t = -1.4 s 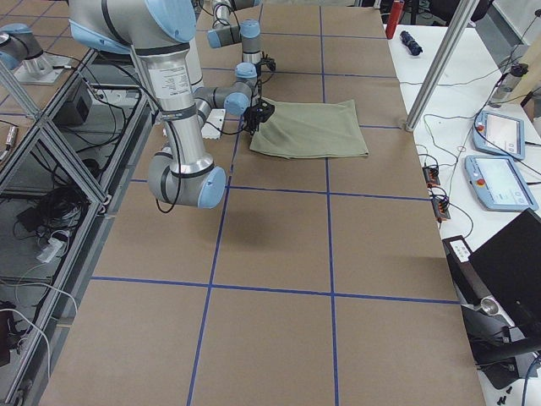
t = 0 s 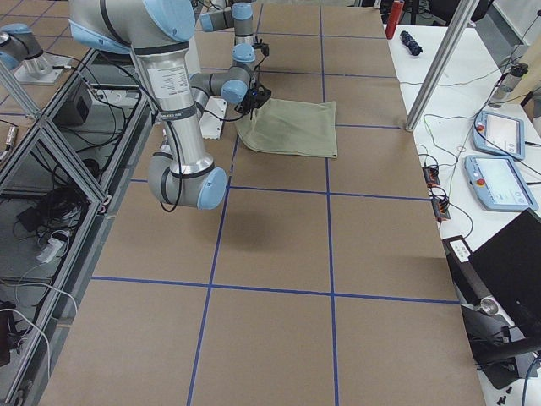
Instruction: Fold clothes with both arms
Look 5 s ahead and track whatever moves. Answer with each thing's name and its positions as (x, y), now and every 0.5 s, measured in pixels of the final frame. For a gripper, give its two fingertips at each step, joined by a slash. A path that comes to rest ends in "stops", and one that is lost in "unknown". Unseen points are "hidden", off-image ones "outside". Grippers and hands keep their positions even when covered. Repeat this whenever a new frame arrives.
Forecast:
olive green shirt: (289, 127) (295, 127) (300, 128) (306, 129) stops
robot's left gripper: (249, 90)/(249, 90) (284, 92)/(284, 93) (306, 94)/(306, 94) (317, 97)/(318, 98) (339, 78)/(346, 84) (339, 67)/(344, 73) (340, 31)/(339, 39) (337, 2)/(332, 12) outside/(319, 4) outside/(316, 2) outside
robot's right gripper: (248, 115)/(248, 116) (278, 117)/(277, 118) (306, 123)/(305, 123) (317, 124)/(316, 125) (339, 127)/(330, 136) (334, 115)/(324, 130) (334, 126)/(332, 142) (335, 180)/(340, 201) (318, 217)/(324, 243) (311, 222)/(316, 248) (306, 228)/(310, 255)

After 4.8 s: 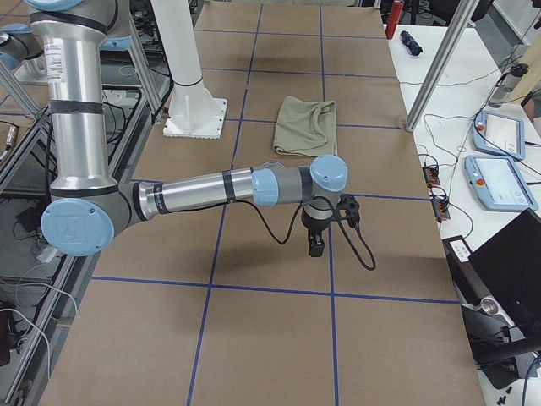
robot's right gripper: (307, 226)/(312, 253) (303, 231)/(307, 258) (298, 238)/(300, 266) (289, 249)/(289, 277) (286, 256)/(283, 286) (288, 256)/(285, 286) (292, 253)/(291, 283) (293, 252)/(291, 282) stops

